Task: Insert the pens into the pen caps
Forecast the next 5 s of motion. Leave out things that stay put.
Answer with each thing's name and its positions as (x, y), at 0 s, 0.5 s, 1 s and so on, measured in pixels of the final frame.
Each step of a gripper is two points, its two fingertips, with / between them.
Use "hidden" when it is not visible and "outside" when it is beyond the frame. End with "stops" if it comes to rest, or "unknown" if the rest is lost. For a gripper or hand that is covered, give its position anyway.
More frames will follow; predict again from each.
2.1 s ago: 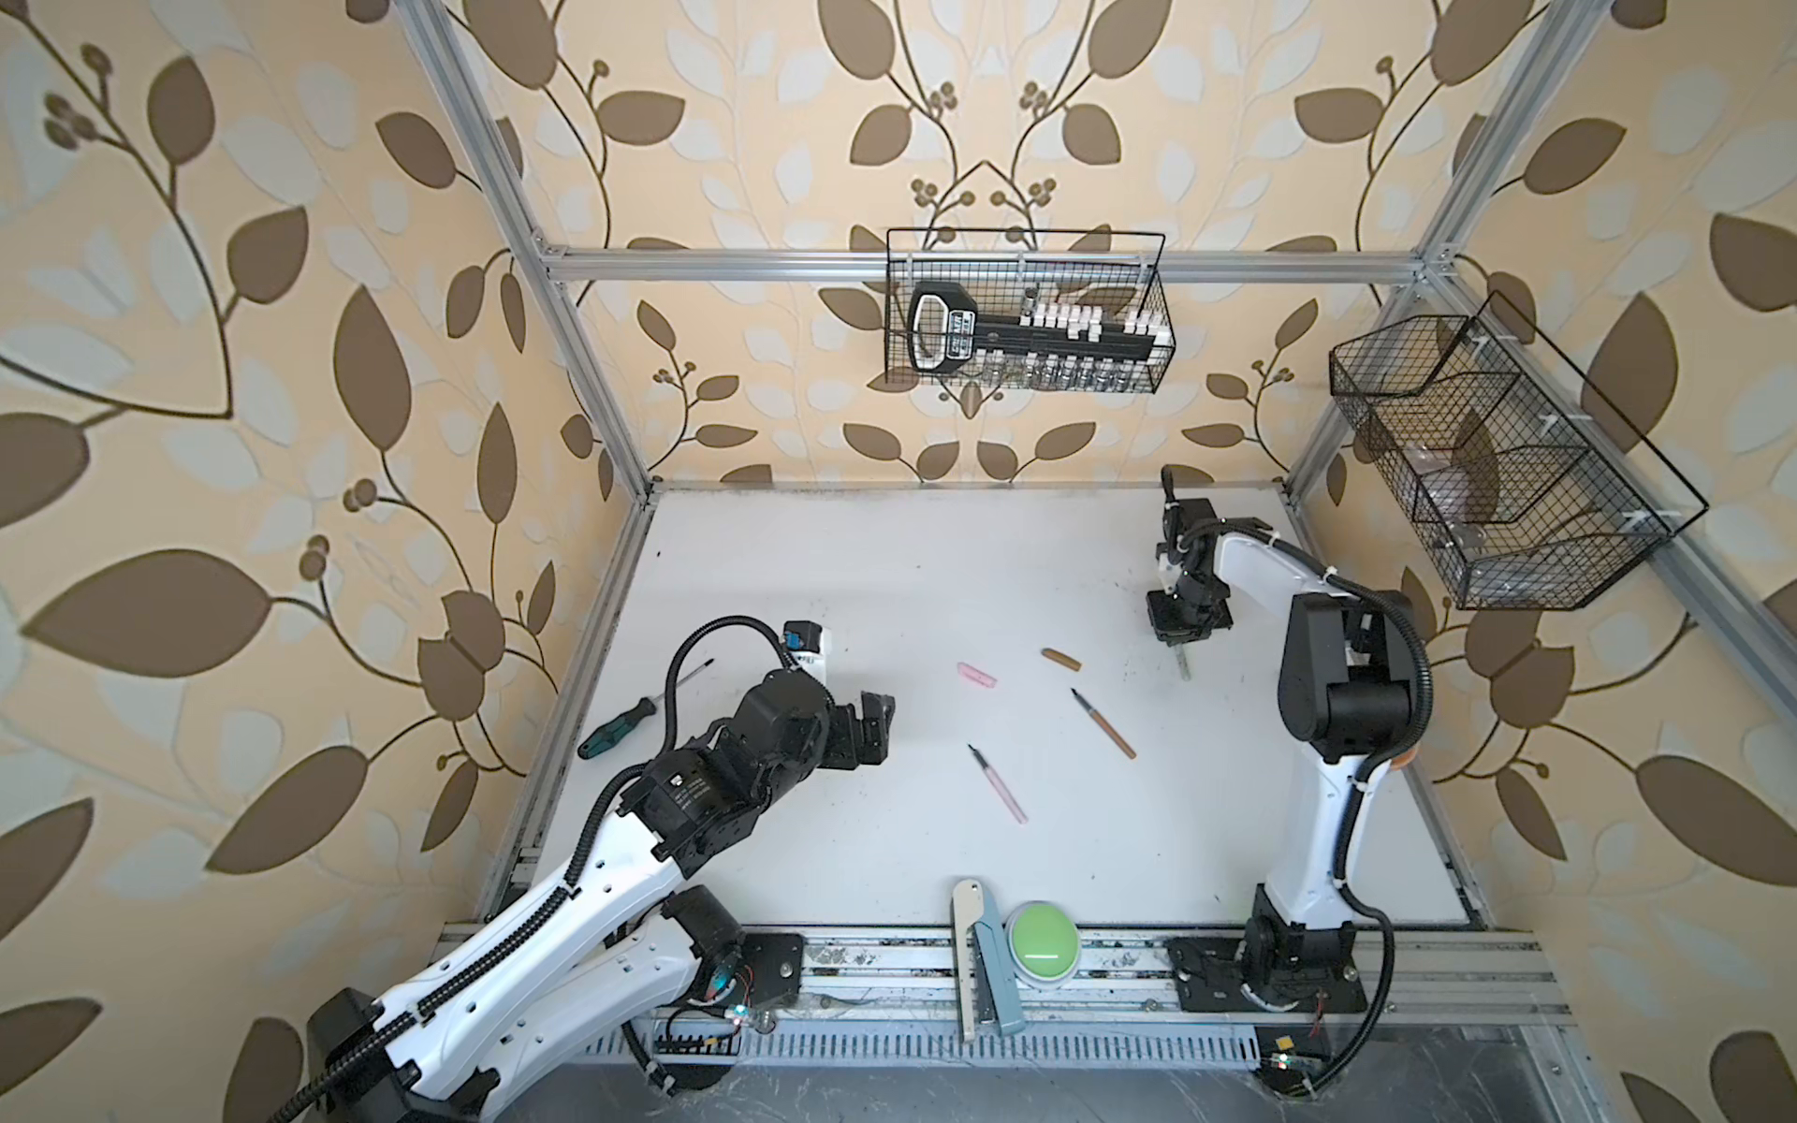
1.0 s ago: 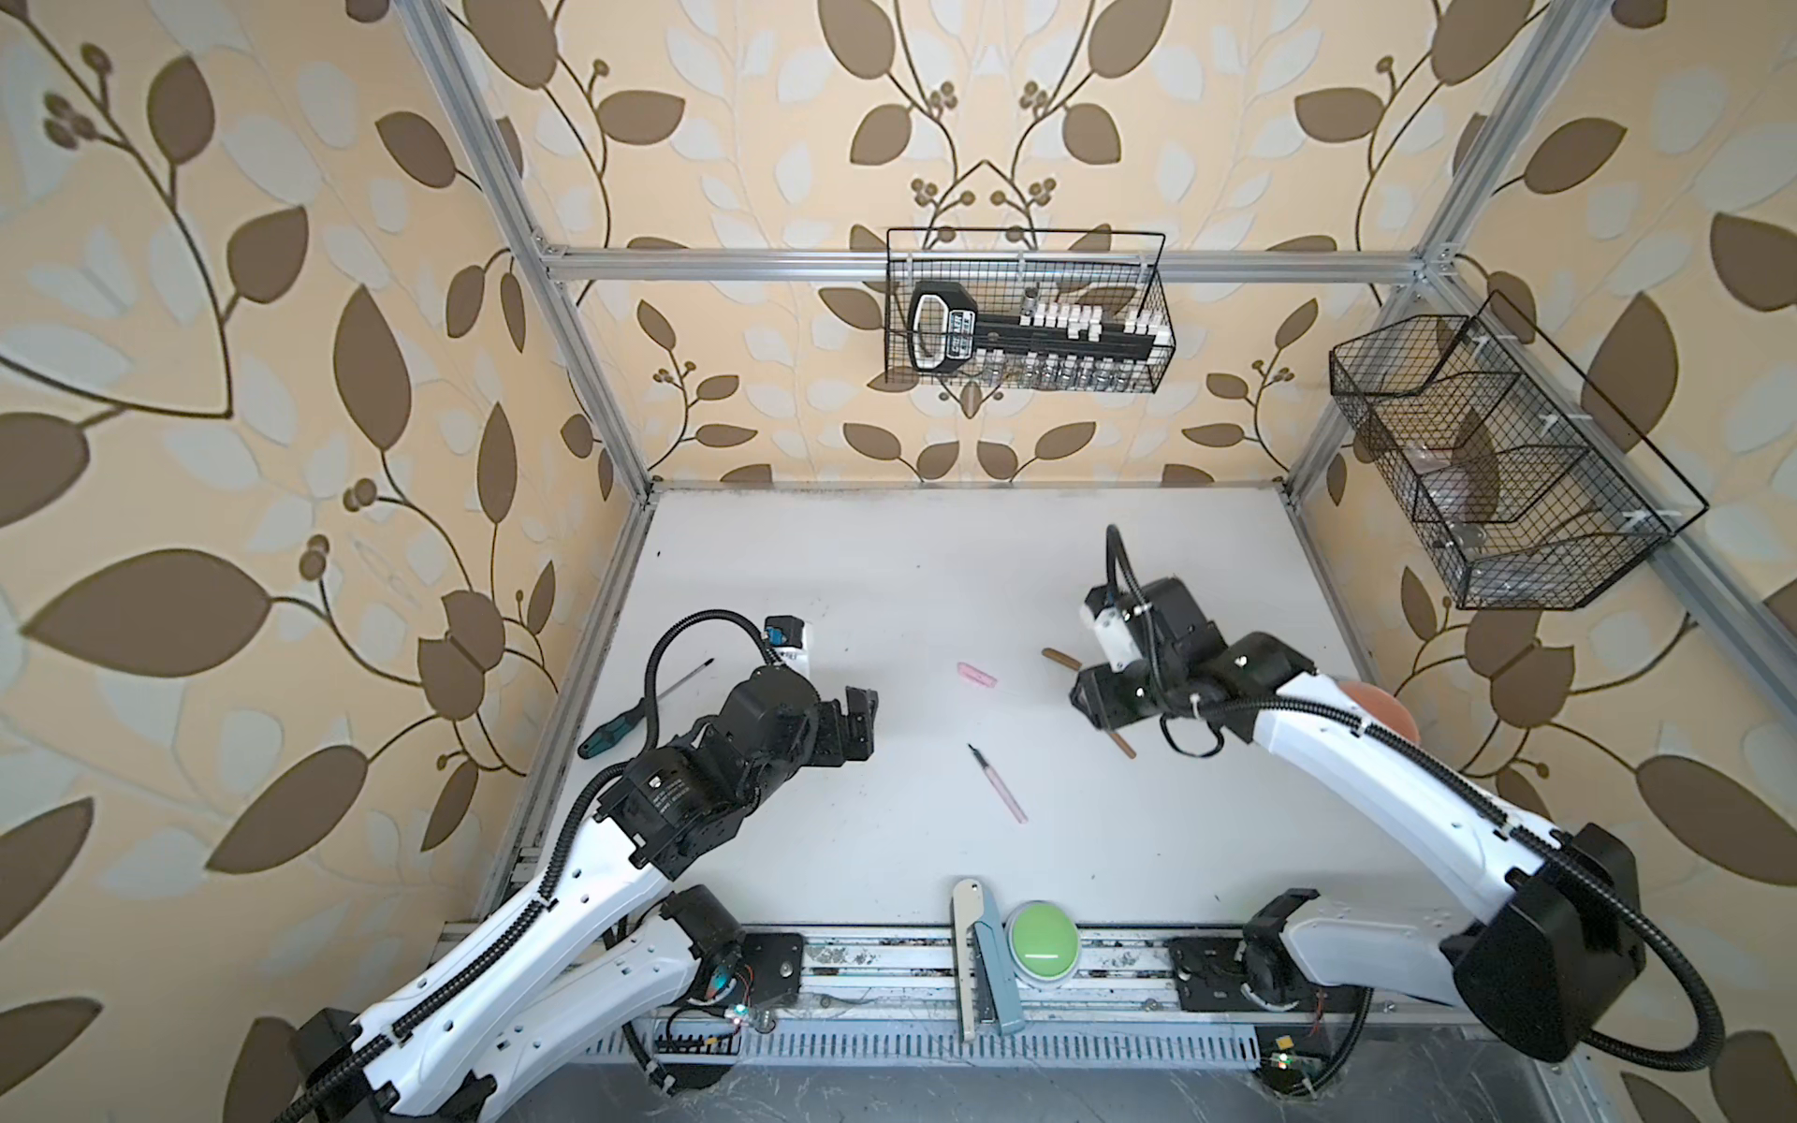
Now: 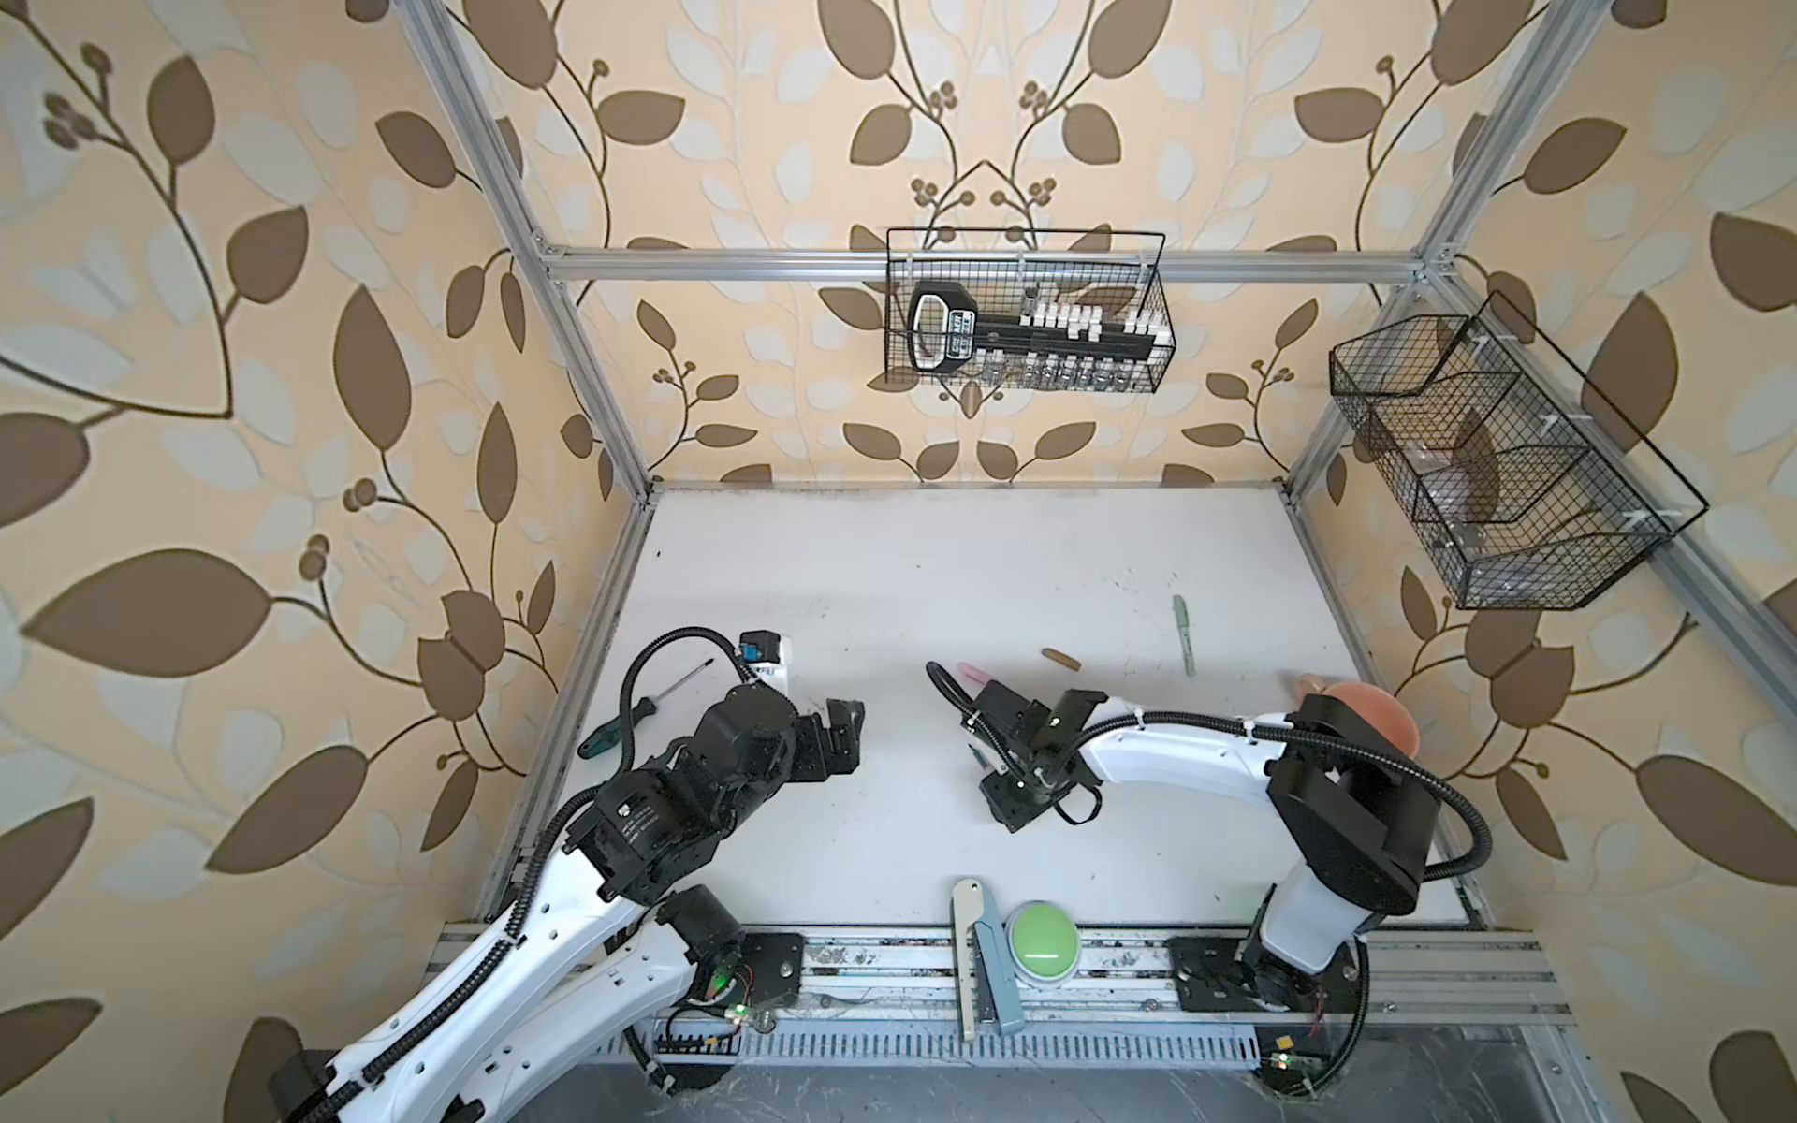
pink pen: (997, 783) (997, 783) (1008, 769) (1020, 755) (1020, 752) (1010, 757) (979, 756) hidden hidden hidden hidden
robot's left gripper: (784, 714)/(860, 710) (780, 722)/(856, 718) (813, 722)/(887, 724) (844, 725)/(915, 730) (842, 738)/(912, 743) (866, 745)/(932, 746) (868, 739)/(935, 740) (909, 763)/(968, 771) (922, 773)/(959, 776) (925, 776)/(937, 778) (938, 777)/(944, 778)
robot's right gripper: (996, 815)/(1023, 796) (978, 783)/(996, 772) (989, 745)/(997, 742) (1008, 732)/(1031, 727) (1029, 795)/(1057, 785) (1005, 808)/(1031, 798) (961, 813)/(982, 807) (1070, 736)/(1095, 734) (1076, 759)/(1101, 758) (1066, 762)/(1090, 761) (1029, 778)/(1054, 776)

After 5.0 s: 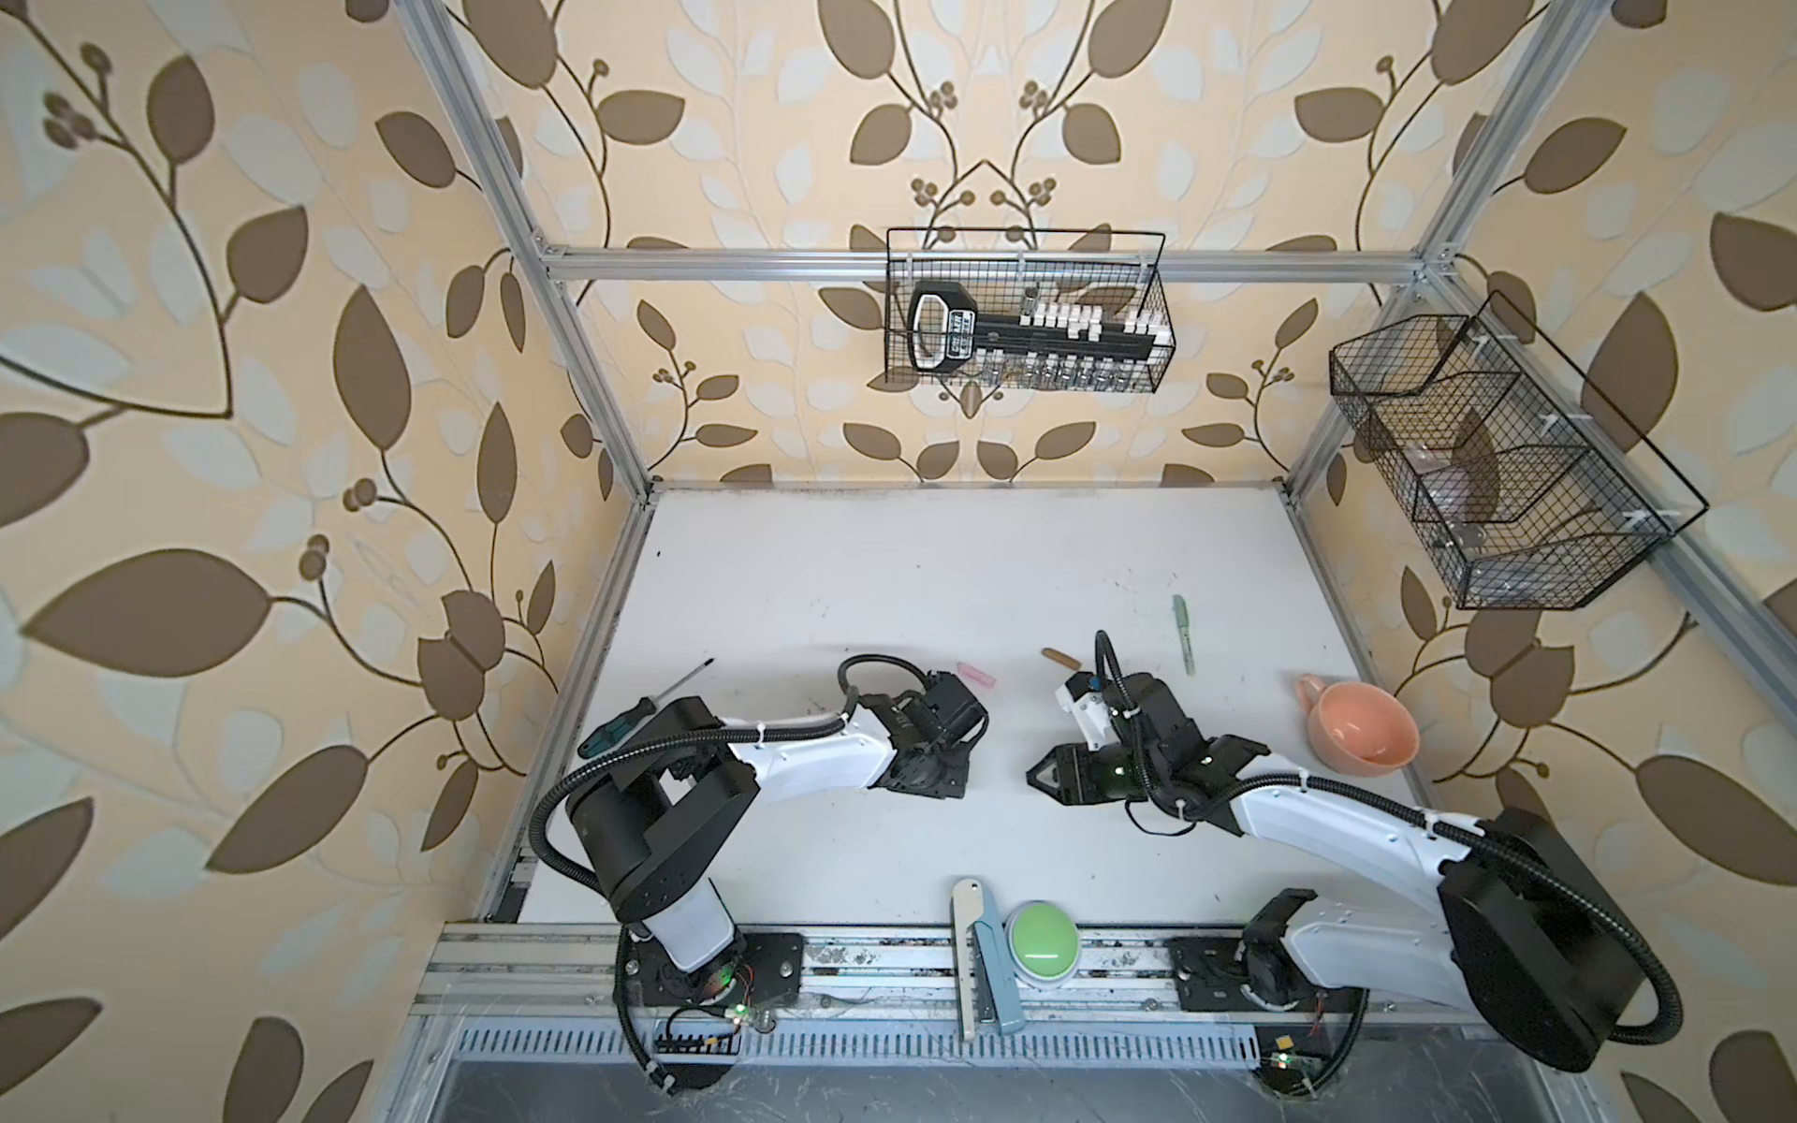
pink pen: hidden hidden hidden hidden hidden (1011, 710) (1009, 709) (993, 709) (957, 708) (923, 705) (920, 705)
robot's left gripper: (938, 777)/(944, 778) (965, 764)/(970, 765) (973, 770)/(978, 771) (963, 759)/(997, 768) (983, 736)/(1012, 743) (1005, 740)/(1025, 745) (1007, 751)/(1020, 754) (1005, 750)/(1010, 751) (948, 749)/(955, 752) (921, 753)/(927, 756) (920, 754)/(926, 757)
robot's right gripper: (1029, 778)/(1054, 776) (981, 738)/(1001, 741) (974, 718)/(986, 722) (987, 708)/(989, 708) (1014, 681)/(1015, 682) (1007, 690)/(1009, 691) (1003, 691)/(1005, 691) (1001, 689)/(1013, 691) (1019, 649)/(1049, 639) (983, 659)/(1009, 641) (972, 677)/(994, 654)

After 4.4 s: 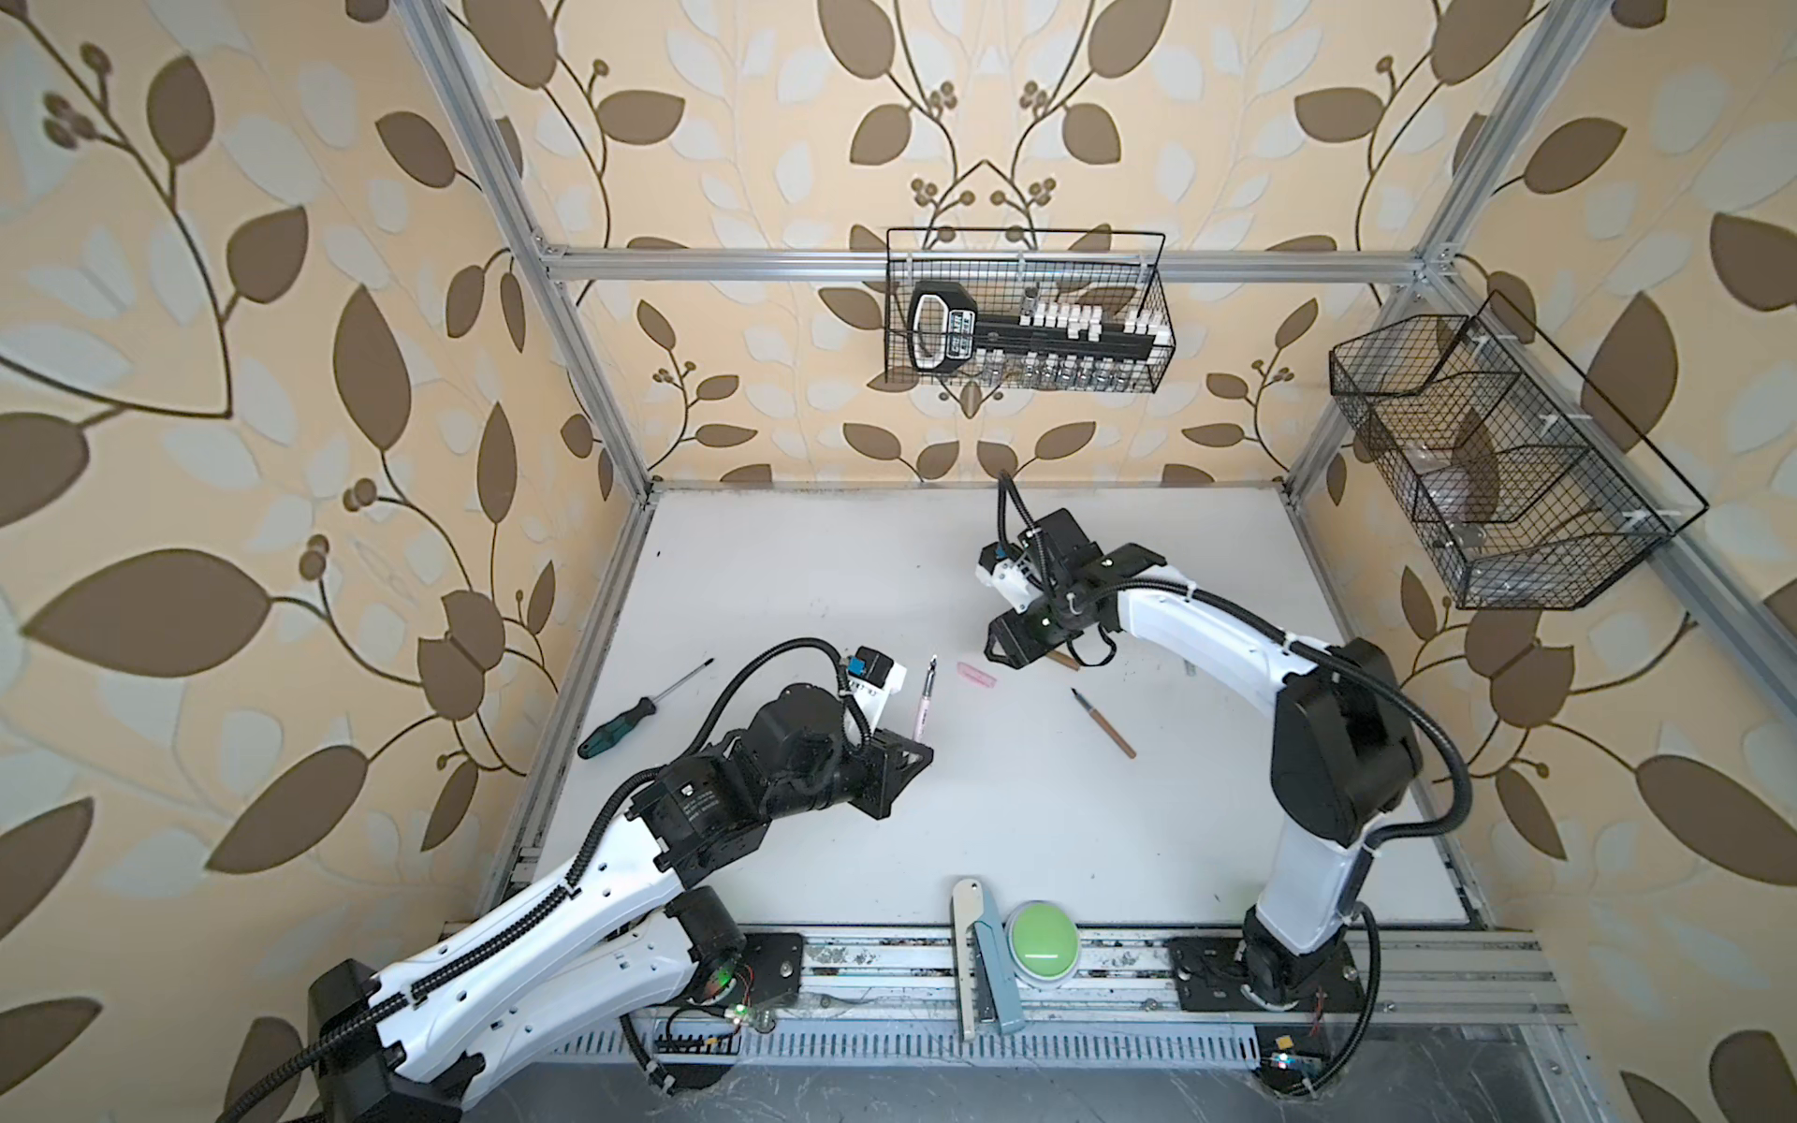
pink pen: (924, 705) (920, 705) (917, 705) (912, 704) (910, 702) (914, 704) (929, 711) (957, 712) (987, 711) (1010, 712) (1016, 713)
pink pen cap: (977, 674) hidden hidden hidden hidden hidden hidden hidden (1036, 634) (1045, 633) (1052, 625)
robot's left gripper: (923, 752)/(929, 755) (920, 754)/(927, 757) (916, 755)/(923, 757) (913, 751)/(919, 754) (912, 750)/(918, 753) (913, 751)/(920, 754) (925, 759)/(932, 761) (950, 760)/(957, 763) (988, 759)/(994, 762) (1003, 750)/(1009, 753) (1012, 757)/(1018, 760)
robot's right gripper: (989, 655)/(1015, 639) (979, 679)/(1002, 656) (977, 681)/(998, 657) (972, 683)/(990, 662) (975, 679)/(986, 667) (978, 676)/(985, 670) (993, 667)/(999, 665) (1009, 651)/(1013, 651) (1032, 628)/(1034, 628) (1046, 640)/(1049, 640) (1052, 624)/(1054, 625)

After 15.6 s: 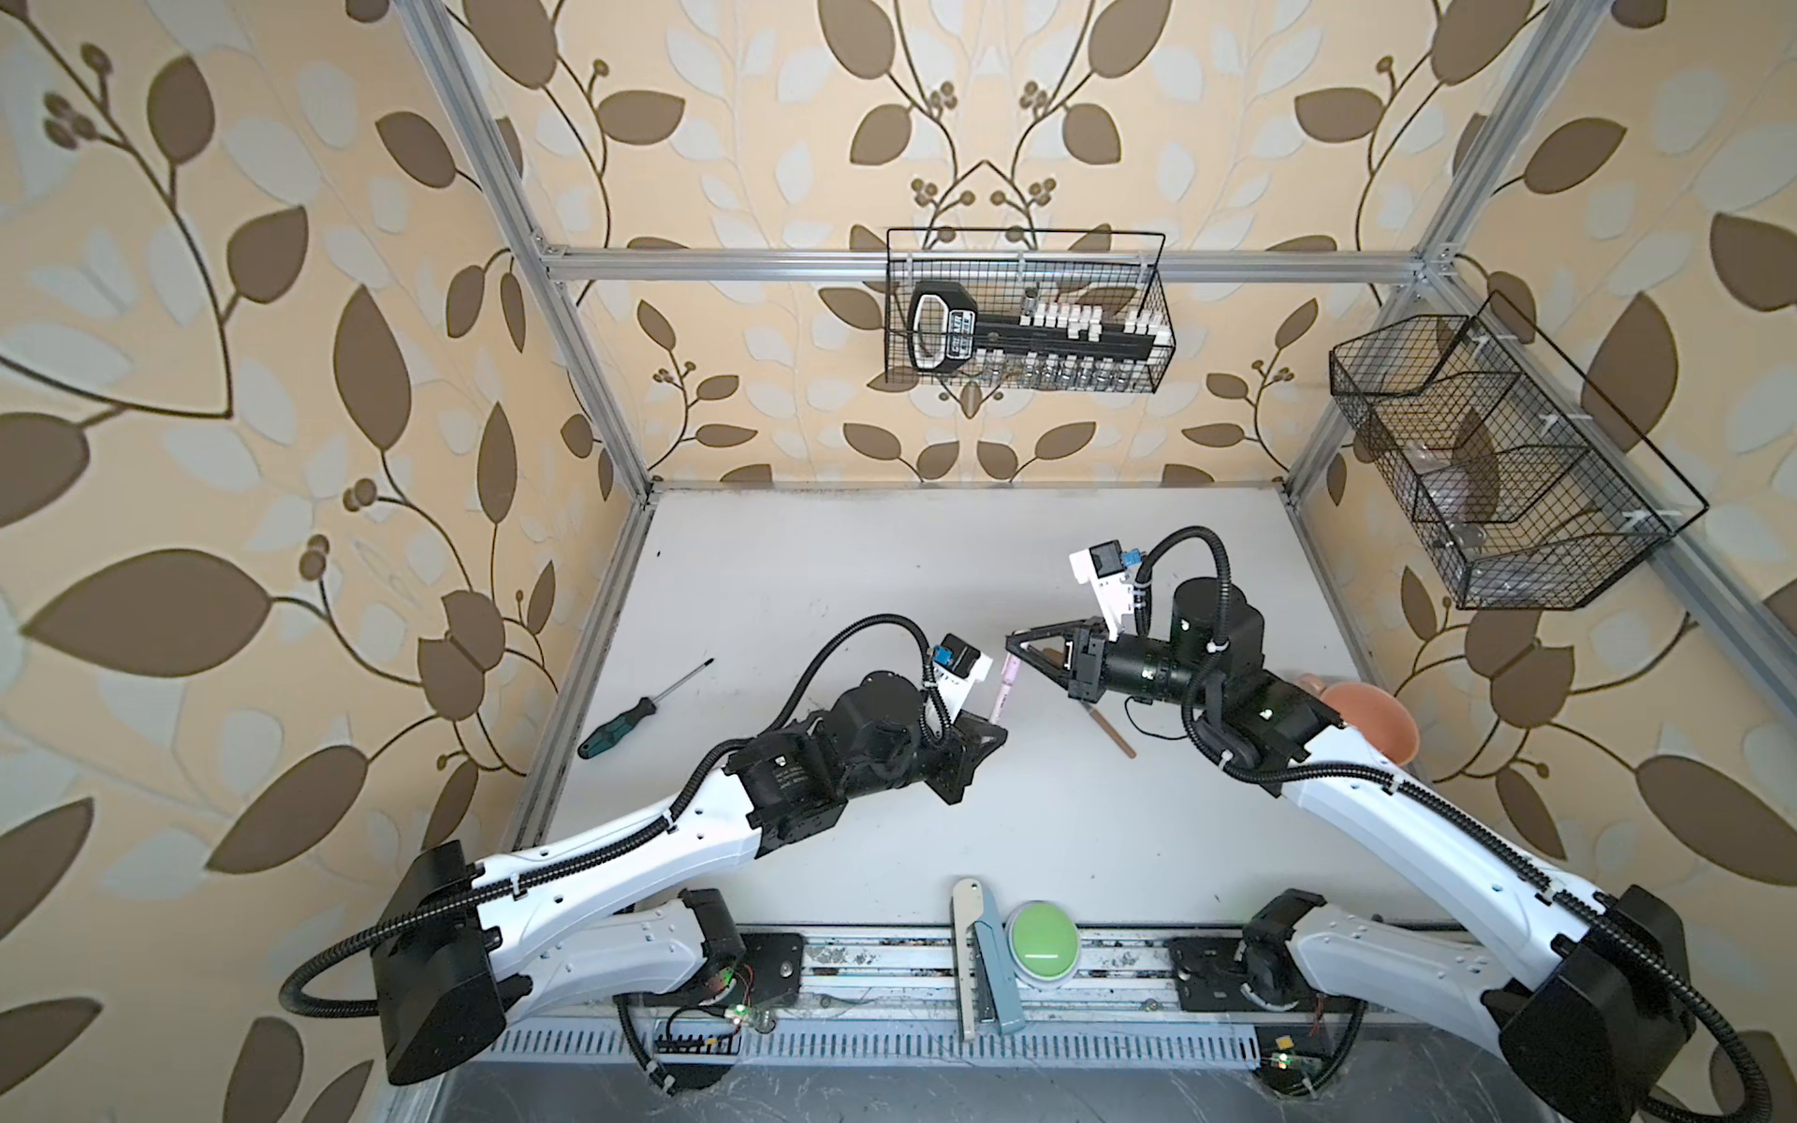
pink pen: (1002, 693) (996, 691) (989, 691) (982, 692) (988, 679) (976, 657) (983, 657) (983, 656) (997, 657) (1066, 673) (1136, 689)
pink pen cap: (1011, 660) (1009, 660) (1003, 661) (996, 664) (1000, 650) (982, 623) (988, 623) (986, 623) (1002, 624) (1068, 644) (1134, 663)
robot's left gripper: (995, 726)/(1001, 731) (992, 717)/(999, 722) (983, 713)/(989, 719) (969, 716)/(975, 721) (993, 702)/(999, 707) (983, 696)/(989, 699) (989, 700)/(995, 703) (990, 699)/(996, 702) (969, 691)/(1000, 706) (886, 705)/(952, 717) (864, 722)/(933, 727)
robot's right gripper: (1009, 643)/(1011, 642) (1005, 640)/(1008, 639) (999, 644)/(1002, 642) (989, 653)/(992, 652) (1007, 642)/(1014, 637) (1004, 669)/(1018, 658) (981, 663)/(995, 653) (973, 648)/(980, 643) (981, 633)/(983, 632) (1053, 607)/(1056, 607) (1125, 658)/(1129, 658)

